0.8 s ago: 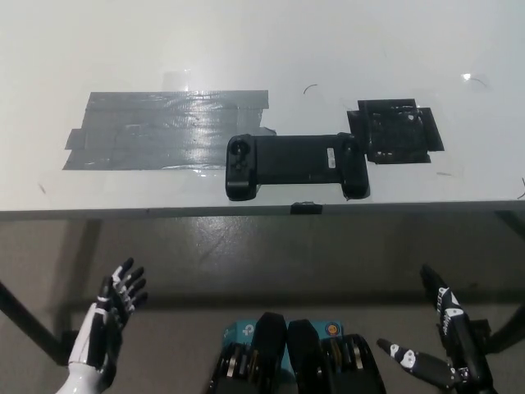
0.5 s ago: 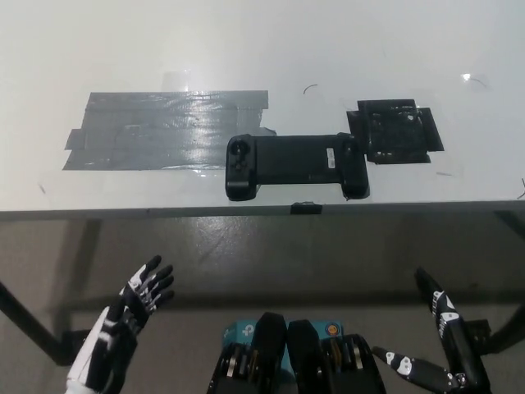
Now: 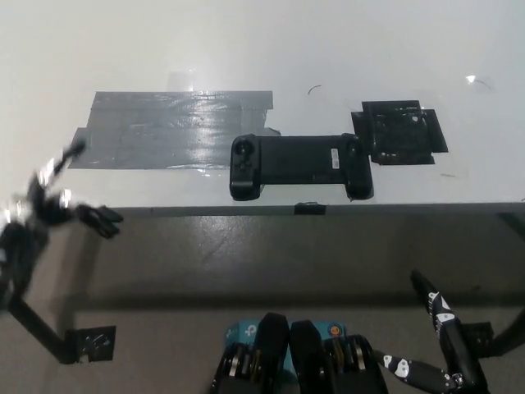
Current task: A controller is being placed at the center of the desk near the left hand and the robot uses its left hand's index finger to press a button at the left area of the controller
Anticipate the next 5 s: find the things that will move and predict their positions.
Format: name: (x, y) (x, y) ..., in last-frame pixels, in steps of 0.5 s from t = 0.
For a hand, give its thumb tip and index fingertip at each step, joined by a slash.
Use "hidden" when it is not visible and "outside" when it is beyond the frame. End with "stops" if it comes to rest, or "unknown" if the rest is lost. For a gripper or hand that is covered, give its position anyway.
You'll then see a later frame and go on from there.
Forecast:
left robot hand: (35, 177)/(82, 144) (148, 53)/(206, 60) (266, 162)/(274, 199) (262, 135)/(271, 181) (253, 111)/(260, 155) (248, 101)/(252, 143) (242, 104)/(244, 143) (239, 102)/(244, 144) (243, 114)/(240, 150) (239, 108)/(237, 145) (245, 115)/(240, 149)
right robot hand: (373, 354)/(414, 273) (372, 346)/(412, 269) (368, 352)/(405, 270) (366, 355)/(400, 272) (363, 354)/(396, 270) (361, 353)/(392, 267) (359, 351)/(390, 266) (358, 351)/(389, 265) (357, 347)/(387, 263) stops

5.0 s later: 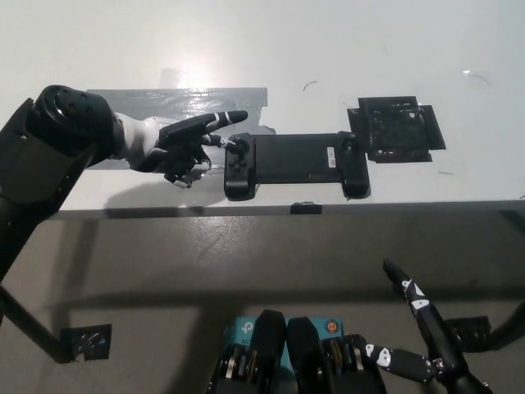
left robot hand: (245, 115)/(240, 149) (244, 126)/(241, 162) (239, 123)/(239, 160) (241, 126)/(242, 161) (242, 135)/(244, 163) (240, 124)/(244, 154) (236, 62)/(250, 101) (237, 126)/(253, 148) (199, 254)/(231, 251) (167, 334)/(206, 322) (163, 351)/(196, 340)
right robot hand: (356, 347)/(386, 262) (356, 347)/(386, 262) (355, 346)/(385, 260) (354, 345)/(384, 258) (354, 342)/(383, 254) (353, 344)/(383, 257) (351, 348)/(380, 260) (350, 353)/(378, 267) (350, 369)/(376, 287) (346, 383)/(371, 303) (342, 390)/(364, 310)

